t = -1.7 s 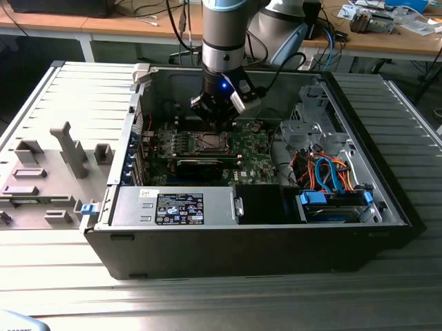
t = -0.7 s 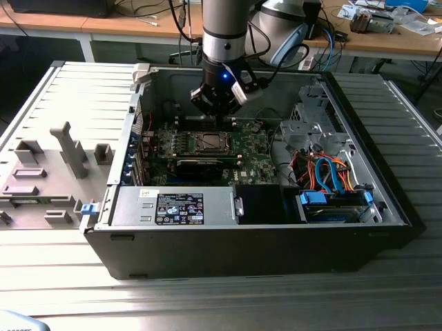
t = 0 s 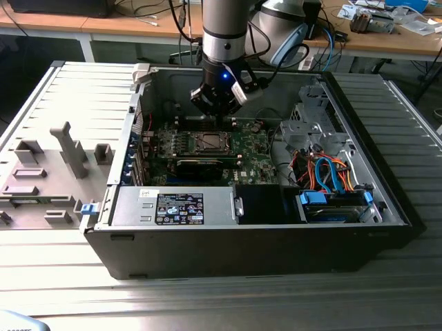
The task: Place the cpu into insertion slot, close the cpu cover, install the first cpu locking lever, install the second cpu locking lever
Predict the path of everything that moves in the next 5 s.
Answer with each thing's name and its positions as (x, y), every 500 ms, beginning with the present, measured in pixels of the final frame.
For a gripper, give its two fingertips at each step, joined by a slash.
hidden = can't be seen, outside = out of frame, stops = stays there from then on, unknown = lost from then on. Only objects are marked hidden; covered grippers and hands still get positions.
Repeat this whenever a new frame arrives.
gripper: (219, 127)/(219, 127) (219, 128)/(219, 128) (220, 130)/(219, 130) (220, 131)/(219, 131) (220, 132)/(220, 132) (221, 133)/(220, 133) (221, 135)/(221, 135) (221, 137)/(221, 138) (221, 140)/(221, 140) stops

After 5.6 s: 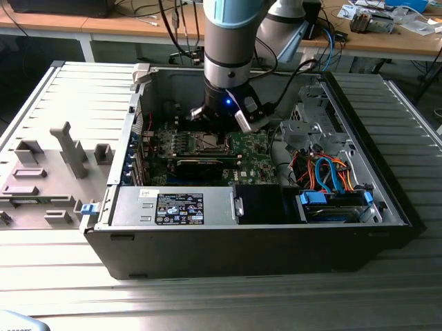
gripper: (221, 142)/(221, 142) (221, 144)/(221, 144) (221, 146)/(221, 146) (220, 147)/(220, 147) (218, 148)/(218, 148) (217, 149)/(217, 149) (215, 150)/(214, 150) (210, 150)/(210, 150) (204, 152)/(203, 152) (199, 153)/(199, 153) (195, 154)/(195, 154)

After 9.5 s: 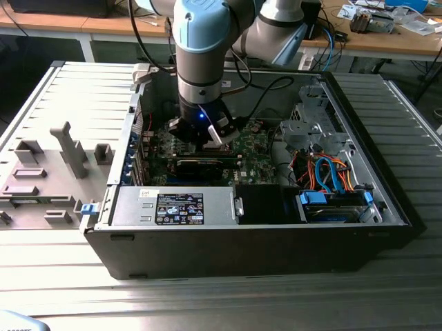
gripper: (201, 150)/(200, 150) (202, 150)/(202, 150) (203, 149)/(202, 149) (203, 148)/(203, 148) (203, 148)/(203, 148) (204, 148)/(203, 148) (205, 147)/(205, 147) (207, 146)/(207, 146) (209, 145)/(209, 145) (211, 145)/(211, 145) (214, 144)/(214, 144)

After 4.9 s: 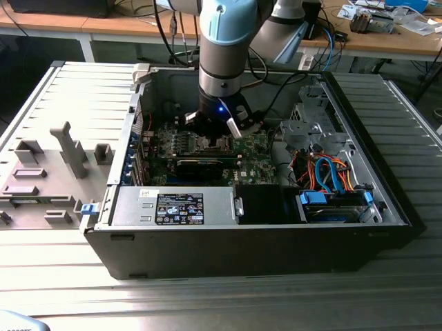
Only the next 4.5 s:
gripper: (213, 144)/(213, 144) (215, 144)/(215, 144) (217, 144)/(217, 144) (219, 144)/(219, 144) (222, 144)/(222, 144) (224, 144)/(224, 144) (226, 143)/(226, 143) (227, 141)/(227, 141) (226, 138)/(226, 138) (223, 137)/(223, 137)

